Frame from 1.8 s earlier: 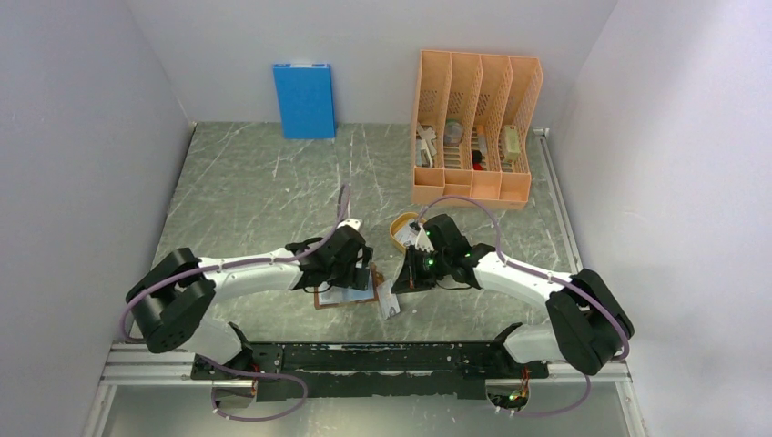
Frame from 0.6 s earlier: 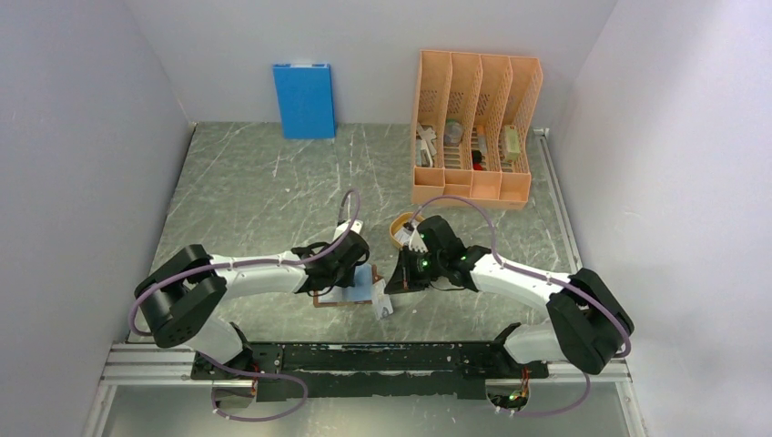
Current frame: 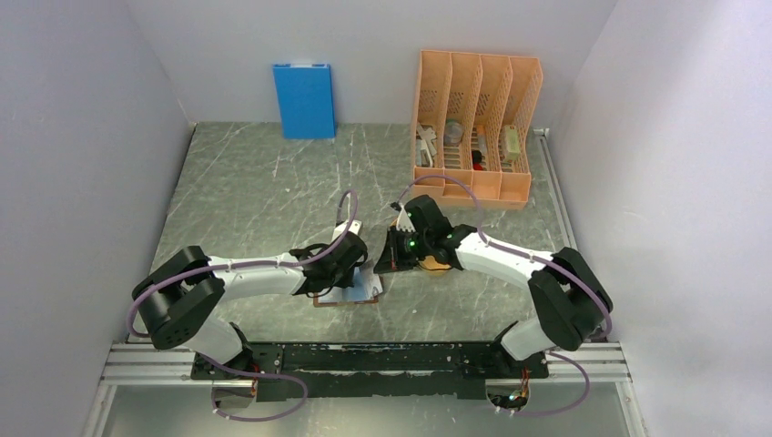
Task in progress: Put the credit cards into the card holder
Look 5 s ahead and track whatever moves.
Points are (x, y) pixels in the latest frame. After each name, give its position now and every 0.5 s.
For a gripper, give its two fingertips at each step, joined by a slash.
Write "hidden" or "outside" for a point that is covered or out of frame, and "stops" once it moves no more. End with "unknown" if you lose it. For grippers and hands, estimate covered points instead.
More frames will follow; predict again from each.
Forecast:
silver credit card: (373, 281) (379, 280) (375, 275) (375, 280) (373, 284) (370, 286) (365, 287) (361, 286) (357, 284) (353, 283) (351, 291)
robot's left gripper: (348, 276)/(349, 276) (348, 276)/(348, 276) (348, 276)/(348, 276) (348, 276)/(348, 276) (348, 276)/(348, 276) (339, 279)/(345, 280) (332, 274)/(350, 278) (316, 265)/(339, 266) (313, 274)/(329, 274) (296, 283)/(306, 282) (298, 291)/(307, 290)
robot's right gripper: (376, 270)/(376, 270) (382, 271)/(382, 271) (379, 264)/(379, 264) (378, 269)/(379, 269) (377, 274)/(377, 274) (372, 276)/(373, 276) (366, 276)/(366, 276) (355, 283)/(355, 283) (343, 282)/(343, 282) (356, 276)/(356, 276) (351, 285)/(351, 285)

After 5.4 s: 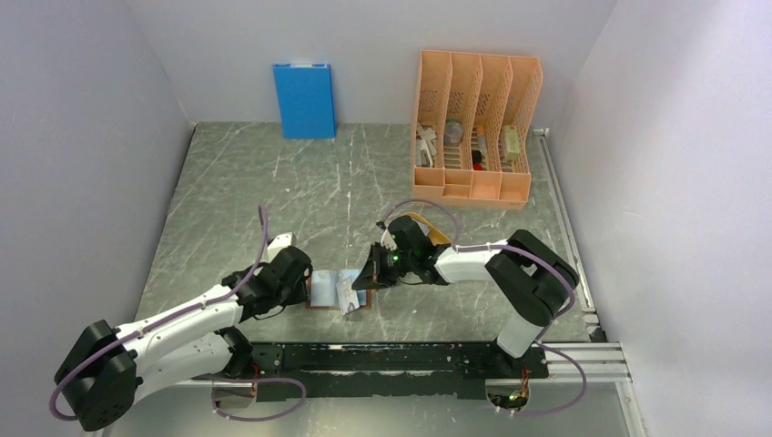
silver credit card: (350, 297) (348, 296) (346, 295) (344, 293) (342, 289) (340, 289) (342, 288) (343, 287) (340, 287) (334, 289) (328, 291)
robot's right gripper: (353, 286)/(353, 286) (352, 288)/(352, 288) (350, 289)/(350, 289) (347, 285)/(348, 285) (348, 282)/(348, 282) (347, 280)/(348, 281) (350, 281)/(350, 281) (352, 279)/(352, 279) (349, 280)/(349, 280) (344, 280)/(344, 280) (337, 284)/(337, 284)

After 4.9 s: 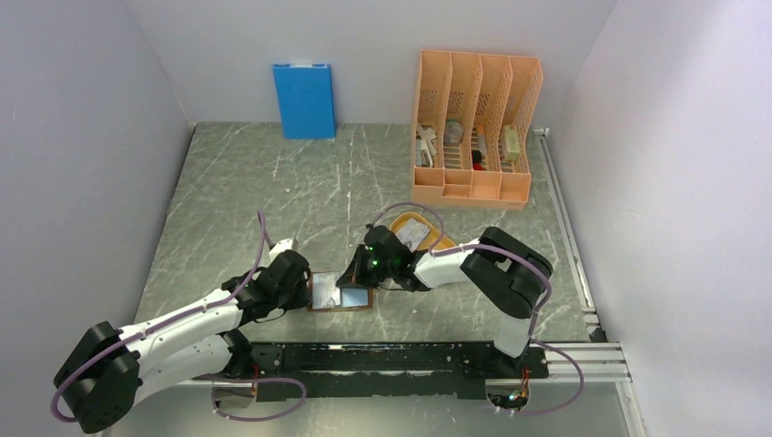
robot's left gripper: (306, 297)/(311, 296) (307, 296)/(312, 295) (308, 296)/(312, 295) (296, 288)/(316, 284) (289, 272)/(320, 265) stops
robot's right gripper: (338, 284)/(338, 284) (334, 286)/(336, 287) (331, 287)/(338, 290) (338, 276)/(349, 279) (411, 233)/(432, 245) (412, 237)/(430, 252) (412, 236)/(423, 246) (415, 239)/(420, 245) (417, 241)/(423, 248) (412, 236)/(420, 243) (412, 235)/(422, 245)

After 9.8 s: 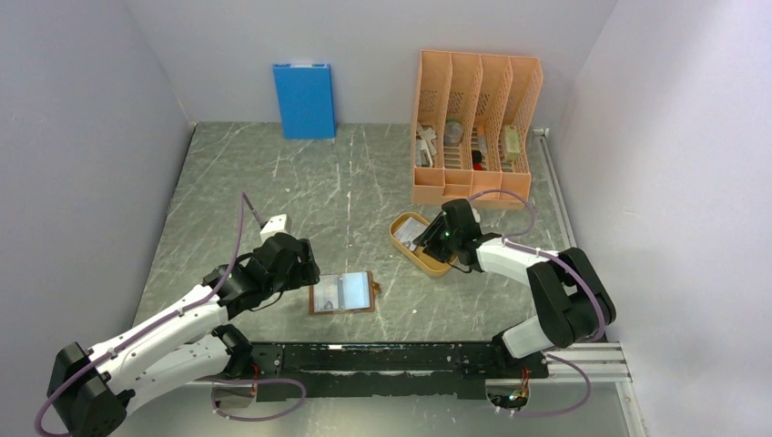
silver credit card: (410, 234) (410, 234) (410, 234) (410, 234) (410, 234) (411, 235) (411, 234) (408, 235) (405, 235) (400, 242) (384, 278)
robot's left gripper: (290, 275)/(318, 270) (290, 275)/(318, 270) (290, 275)/(318, 270) (290, 275)/(318, 270) (290, 275)/(318, 270) (290, 275)/(318, 270) (290, 275)/(318, 270) (290, 275)/(318, 270) (289, 271)/(317, 266) (294, 266)/(324, 262) (319, 279)/(347, 280)
robot's right gripper: (416, 241)/(425, 249) (419, 241)/(424, 246) (422, 242)/(425, 245) (419, 239)/(429, 248) (417, 241)/(423, 246) (420, 243)/(423, 246) (422, 240)/(422, 240) (425, 239)/(425, 239) (423, 222)/(423, 222) (409, 241)/(409, 241) (383, 289)/(383, 289)

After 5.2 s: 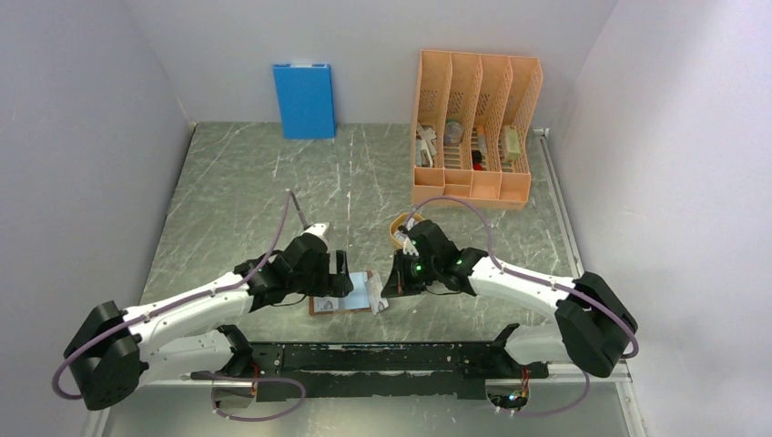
silver credit card: (378, 293) (380, 298) (380, 301) (379, 302) (378, 301) (377, 298) (374, 300) (367, 302) (359, 305) (353, 305) (351, 305)
robot's left gripper: (323, 284)/(352, 286) (337, 280)/(365, 284) (337, 279)/(359, 283) (342, 280)/(348, 281) (346, 280)/(346, 280) (346, 280)/(346, 280) (346, 280)/(346, 280) (331, 282)/(349, 285) (325, 279)/(350, 281) (330, 280)/(346, 281) (330, 286)/(331, 286)
robot's right gripper: (383, 295)/(383, 295) (389, 302)/(389, 302) (386, 302)/(387, 302) (384, 304)/(384, 304) (383, 303)/(383, 303) (382, 298)/(382, 298) (379, 302)/(379, 302) (373, 300)/(373, 300) (362, 301)/(362, 301) (357, 304)/(357, 304) (356, 304)/(356, 304)

